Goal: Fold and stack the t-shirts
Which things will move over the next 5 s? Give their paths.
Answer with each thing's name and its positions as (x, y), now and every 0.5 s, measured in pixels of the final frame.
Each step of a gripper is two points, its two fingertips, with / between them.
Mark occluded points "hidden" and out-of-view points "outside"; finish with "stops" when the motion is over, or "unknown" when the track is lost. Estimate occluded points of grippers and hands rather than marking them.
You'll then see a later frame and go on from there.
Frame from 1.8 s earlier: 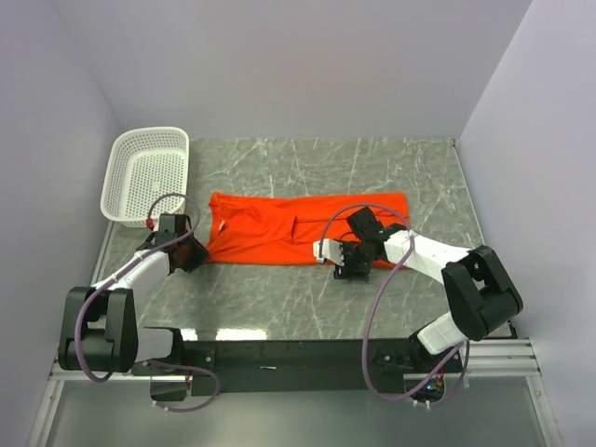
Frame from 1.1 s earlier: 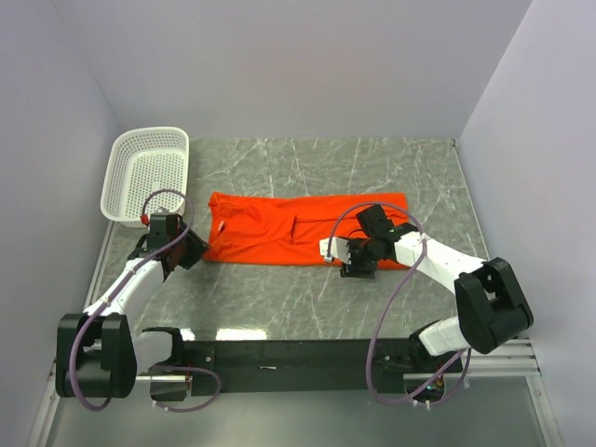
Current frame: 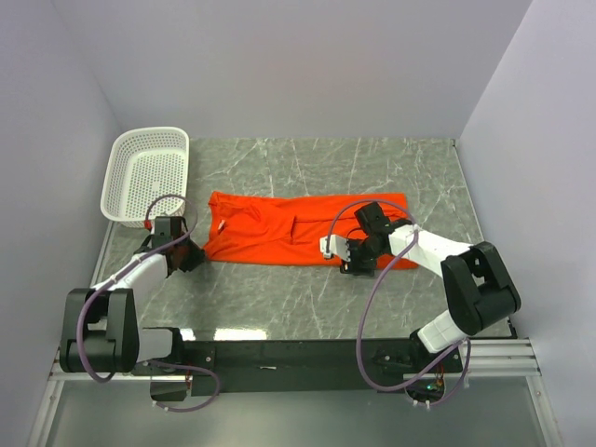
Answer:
orange t-shirt: (306, 230) (305, 230) (313, 239) (313, 239) (313, 239) (313, 239) (321, 232) (348, 212) (352, 213) (355, 213) (347, 217)
robot's left gripper: (202, 259)/(205, 256) (200, 256)/(201, 255) (202, 252)/(204, 251) (177, 236)/(194, 217) (183, 248)/(200, 229) (189, 250)/(206, 231) (191, 250)/(207, 232) (208, 254)/(221, 238) (274, 235)/(286, 221) (310, 219)/(315, 213) (307, 220)/(307, 220)
robot's right gripper: (354, 274)/(353, 259) (355, 265)/(355, 265) (362, 279)/(362, 278) (323, 228)/(327, 214) (277, 201)/(290, 197) (275, 210)/(284, 208) (287, 197)/(287, 197) (352, 165)/(366, 172) (365, 206)/(382, 197) (373, 225)/(389, 213) (376, 227)/(391, 214)

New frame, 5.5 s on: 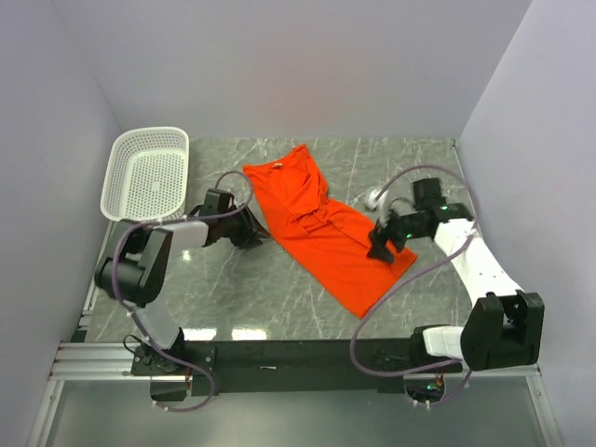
orange t-shirt: (323, 230) (323, 230) (323, 230) (319, 244) (319, 245) (319, 246) (319, 245) (317, 243) (314, 241) (311, 232) (304, 217)
robot's left gripper: (262, 242)/(270, 235) (200, 223)/(222, 213) (203, 250)/(224, 238) (214, 250)/(233, 241) (235, 248)/(251, 251) (315, 329)/(326, 358) (325, 327)/(331, 343) (324, 334)/(324, 334) (325, 338)/(325, 338) (315, 301)/(315, 301) (285, 234)/(285, 234)
robot's right gripper: (366, 257)/(373, 236) (326, 312)/(326, 287) (331, 294)/(332, 289) (306, 314)/(306, 314) (342, 282)/(345, 253) (390, 291)/(391, 263) (392, 301)/(388, 275) (395, 319)/(387, 295) (384, 307)/(383, 303) (373, 268)/(373, 268) (333, 212)/(333, 212)

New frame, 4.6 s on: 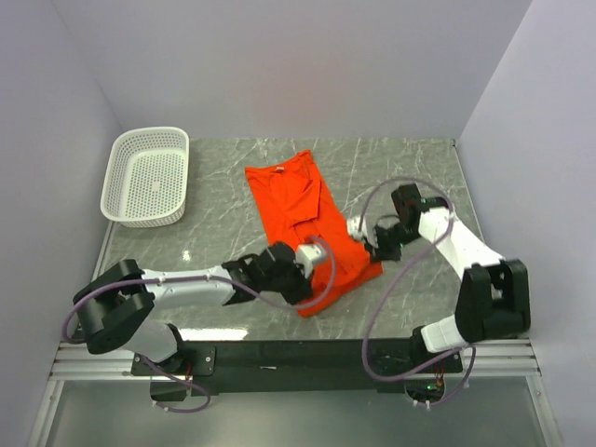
orange t-shirt: (311, 231) (303, 215) (303, 214) (303, 212) (303, 212) (303, 212) (299, 211) (300, 214) (309, 226) (320, 231) (314, 213)
robot's left gripper: (314, 295)/(314, 295) (284, 231)/(284, 231) (278, 225)/(278, 225) (276, 218)/(276, 218) (264, 213)/(271, 214) (244, 194)/(264, 201) (287, 266)/(300, 282) (287, 263)/(295, 270) (297, 281)/(297, 281) (291, 255)/(291, 255) (285, 192)/(285, 192)
robot's right gripper: (370, 262)/(370, 262) (332, 210)/(332, 210) (330, 202)/(330, 202) (326, 201)/(326, 201) (321, 199)/(329, 190) (342, 224)/(344, 207) (348, 254)/(343, 236) (348, 243)/(346, 235) (358, 263)/(358, 263) (355, 248)/(355, 248) (341, 193)/(341, 193)

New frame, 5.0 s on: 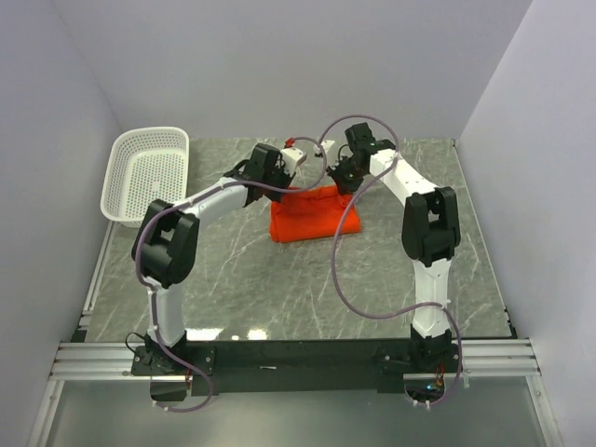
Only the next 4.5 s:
orange t-shirt: (314, 213) (315, 206) (315, 203) (315, 203) (325, 205) (379, 199) (433, 193) stops
robot's left gripper: (285, 192)/(285, 192) (285, 186)/(285, 186) (258, 160)/(283, 170) (242, 199)/(264, 200) (234, 226)/(254, 228) (228, 242)/(247, 243) (228, 243)/(247, 244) (223, 243)/(245, 244) (182, 219)/(209, 206) (158, 216)/(189, 206)
robot's right gripper: (341, 193)/(341, 193) (344, 181)/(344, 181) (344, 172)/(362, 162) (348, 201)/(366, 198) (345, 217)/(349, 218) (407, 206)/(407, 206) (450, 212)/(474, 207) (446, 200)/(474, 190) (443, 200)/(478, 209) (455, 210)/(489, 225)

